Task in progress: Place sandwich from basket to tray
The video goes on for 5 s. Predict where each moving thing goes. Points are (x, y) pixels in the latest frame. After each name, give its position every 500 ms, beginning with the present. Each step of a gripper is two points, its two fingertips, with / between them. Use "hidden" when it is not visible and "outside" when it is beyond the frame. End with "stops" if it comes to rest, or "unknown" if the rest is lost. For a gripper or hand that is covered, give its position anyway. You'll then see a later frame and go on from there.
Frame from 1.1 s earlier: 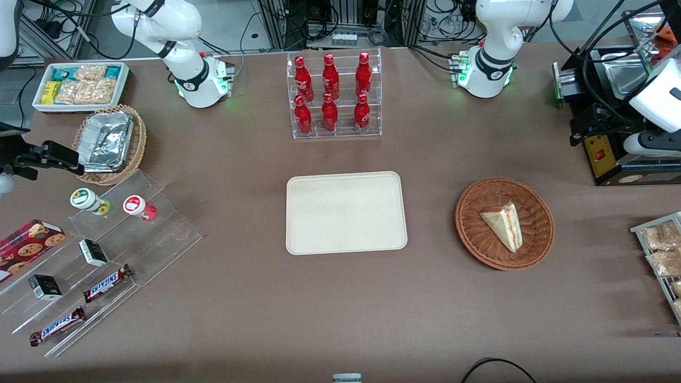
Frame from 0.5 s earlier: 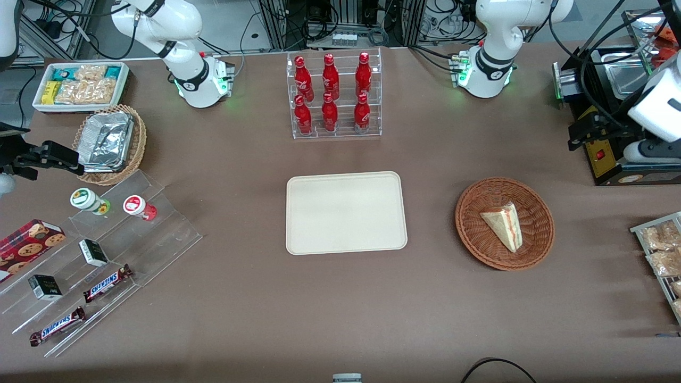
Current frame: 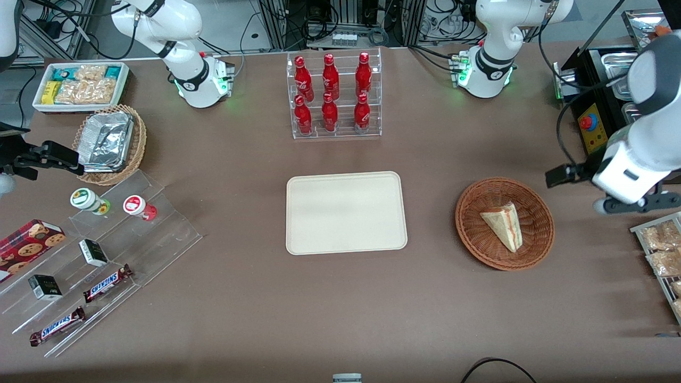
triangular sandwich: (504, 226) (504, 226) (504, 226) (504, 226) (504, 226) (505, 226) (505, 227) (507, 226) (471, 226) (415, 226) (366, 224)
gripper: (550, 184)/(589, 179) (534, 208)/(566, 196) (518, 221)/(546, 206) (502, 223)/(529, 209) (498, 218)/(524, 205) (494, 218)/(519, 206) (501, 217)/(512, 213) (517, 211)/(521, 209) (469, 207)/(475, 205) (405, 209)/(410, 208) (363, 207)/(368, 206)

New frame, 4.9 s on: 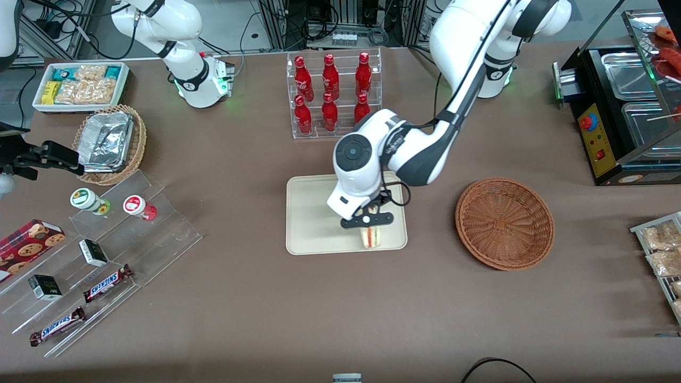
triangular sandwich: (369, 226) (346, 215) (343, 211) stops
gripper: (366, 208)/(371, 208) (344, 198)/(348, 198) (342, 197)/(346, 196) (333, 196)/(353, 195) (328, 203)/(358, 200) (367, 205)/(402, 196) (419, 204)/(455, 191) (484, 178)/(524, 167) (531, 154)/(574, 148) (558, 144)/(602, 142) (580, 143)/(625, 143)

